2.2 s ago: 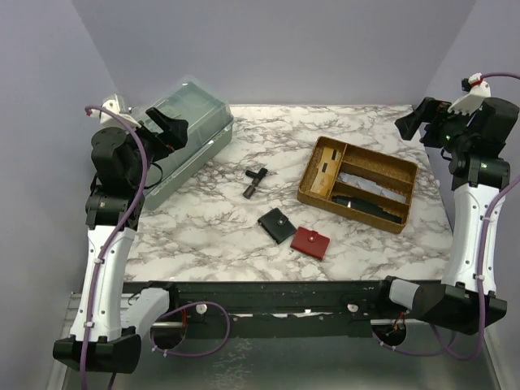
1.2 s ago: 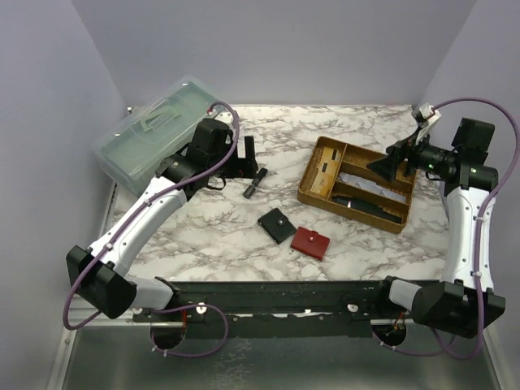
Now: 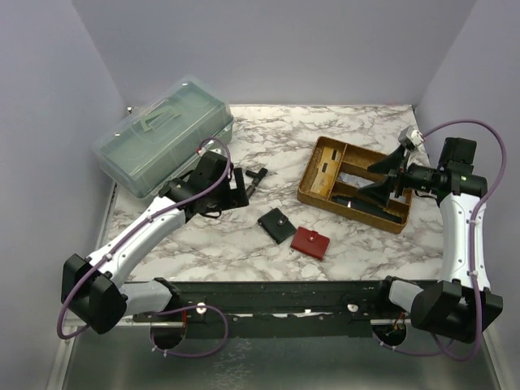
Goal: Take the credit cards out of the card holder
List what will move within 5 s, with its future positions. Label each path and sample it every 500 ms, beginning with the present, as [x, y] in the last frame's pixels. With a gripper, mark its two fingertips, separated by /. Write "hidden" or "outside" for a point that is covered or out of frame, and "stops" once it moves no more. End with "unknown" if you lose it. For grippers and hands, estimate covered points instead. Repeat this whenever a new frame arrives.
black card holder: [277, 225] [278, 225] [278, 225] [279, 225] [277, 224] [280, 223] [287, 224] [288, 226] [284, 227] [279, 223] [277, 221]
robot's left gripper: [221, 206]/[247, 201] [241, 215]/[263, 216] [252, 234]/[269, 227] [261, 232]/[271, 221] [267, 223]/[267, 223] [270, 216]/[270, 216] [281, 216]/[281, 216] [281, 218]/[281, 218] [278, 220]/[278, 220] [267, 209]/[267, 209] [271, 214]/[271, 214]
robot's right gripper: [358, 189]/[368, 168] [356, 190]/[366, 172] [350, 201]/[358, 181] [343, 208]/[348, 188] [334, 215]/[337, 195] [313, 236]/[306, 209] [292, 224]/[288, 211] [291, 227]/[288, 219] [289, 227]/[289, 226] [292, 233]/[292, 233] [289, 226]/[281, 209]

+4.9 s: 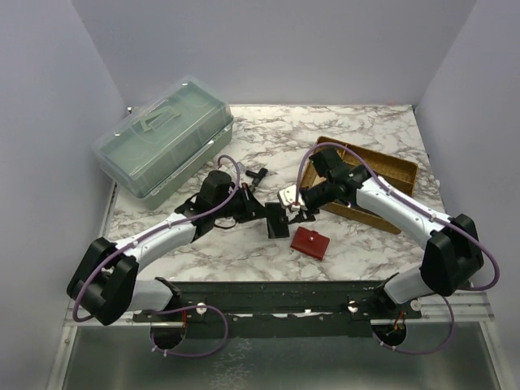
black card holder: [277, 220] [279, 223] [279, 227] [278, 227] [276, 226] [275, 227] [275, 229] [273, 230] [268, 230] [262, 231] [257, 233]
robot's left gripper: [270, 213]/[270, 213] [272, 216]/[272, 216] [273, 218]/[273, 218] [272, 219]/[272, 219] [267, 216]/[267, 216] [269, 219]/[269, 219] [270, 219]/[270, 219] [269, 221]/[269, 221] [261, 219]/[261, 219] [241, 226]/[248, 222] [232, 224]/[248, 217]
robot's right gripper: [288, 224]/[282, 209] [288, 230]/[279, 217] [284, 228]/[283, 227] [286, 229]/[286, 229] [296, 239]/[296, 239] [288, 233]/[279, 220] [283, 234]/[278, 227] [282, 232]/[282, 232] [295, 247]/[295, 247] [282, 240]/[281, 238] [276, 235]/[277, 232]

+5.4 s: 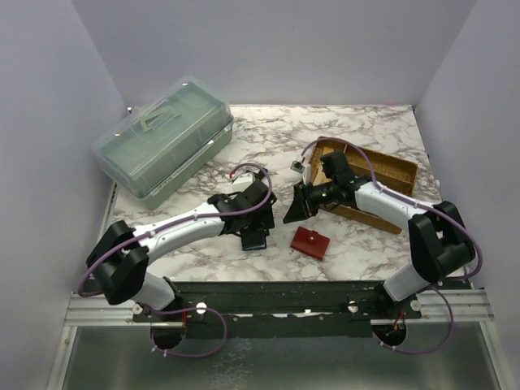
robot's left gripper: [240, 227]/[268, 223] [241, 220]/[266, 218] [243, 225]/[252, 225] [245, 224]/[245, 224] [231, 228]/[232, 228] [218, 243]/[225, 238] [218, 242]/[232, 233] [223, 244]/[232, 238] [206, 234]/[220, 222] [223, 226]/[233, 217] [242, 232]/[244, 230]
robot's right gripper: [283, 221]/[285, 219] [287, 219]/[289, 217] [288, 217]/[290, 216] [285, 222]/[286, 220] [264, 220]/[265, 218] [257, 238]/[259, 235] [260, 241]/[265, 237] [248, 238]/[252, 235] [231, 243]/[234, 240] [244, 252]/[245, 248] [258, 239]/[262, 235]

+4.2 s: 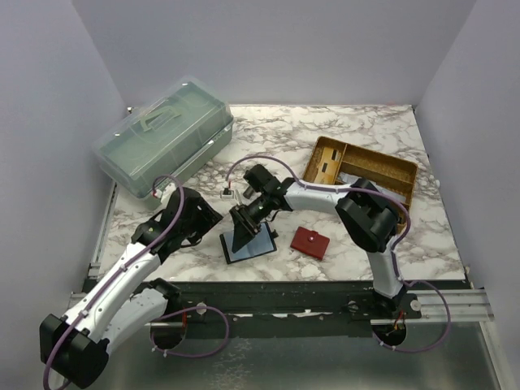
robot's left gripper: [208, 229]/[221, 217] [234, 227]/[240, 221] [242, 238]/[244, 236] [244, 241]/[245, 239] [245, 240]/[246, 239] [222, 242]/[231, 232] [204, 242]/[213, 229] [189, 228]/[197, 216] [187, 216]/[201, 199] [221, 230]/[229, 219] [232, 239]/[236, 231]
robot's right gripper: [233, 250]/[236, 248] [251, 240]/[253, 236] [259, 239]/[264, 234] [257, 243]/[263, 239] [247, 242]/[251, 239] [238, 239]/[243, 237] [221, 250]/[225, 247] [207, 256]/[209, 254] [228, 242]/[228, 239] [255, 240]/[260, 236] [252, 238]/[258, 235]

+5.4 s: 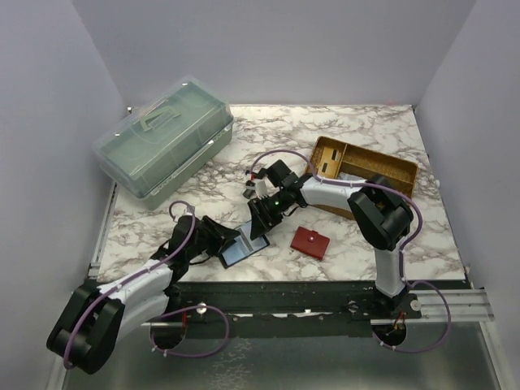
robot's right gripper: [251, 239]/[258, 235] [249, 241]/[256, 237] [245, 244]/[253, 242] [244, 244]/[250, 243] [247, 235]/[255, 231] [249, 236]/[258, 232] [250, 233]/[260, 227] [251, 231]/[263, 225] [250, 233]/[260, 229] [251, 229]/[260, 228] [247, 227]/[253, 228]

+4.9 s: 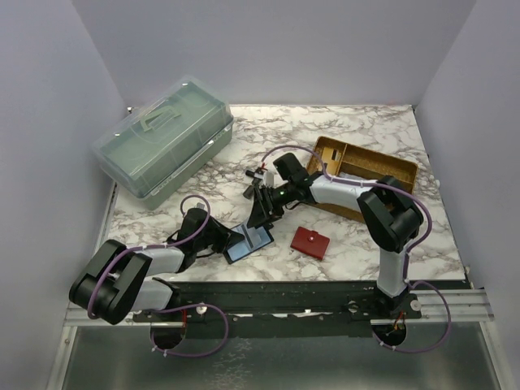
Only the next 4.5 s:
black card holder: [247, 241] [247, 241] [247, 241] [248, 241] [247, 240] [246, 238] [247, 235] [255, 230] [258, 219] [247, 211]
grey card with black stripe: [253, 234] [253, 234] [253, 234] [252, 233] [250, 232] [249, 231] [248, 228] [243, 228] [235, 218] [231, 206]
robot's left gripper: [242, 237]/[242, 237] [242, 237]/[242, 237] [238, 241]/[240, 238] [233, 241]/[237, 232] [237, 237]/[239, 230] [241, 228]/[242, 227] [240, 226]/[240, 226] [236, 227]/[236, 227] [227, 218]/[227, 218] [221, 198]/[221, 198]
robot's right gripper: [248, 227]/[255, 227] [246, 232]/[251, 233] [252, 234]/[252, 234] [250, 232]/[250, 232] [248, 231]/[248, 231] [248, 229]/[248, 229] [251, 227]/[251, 227] [261, 220]/[261, 220] [261, 211]/[261, 211] [246, 211]/[250, 210]

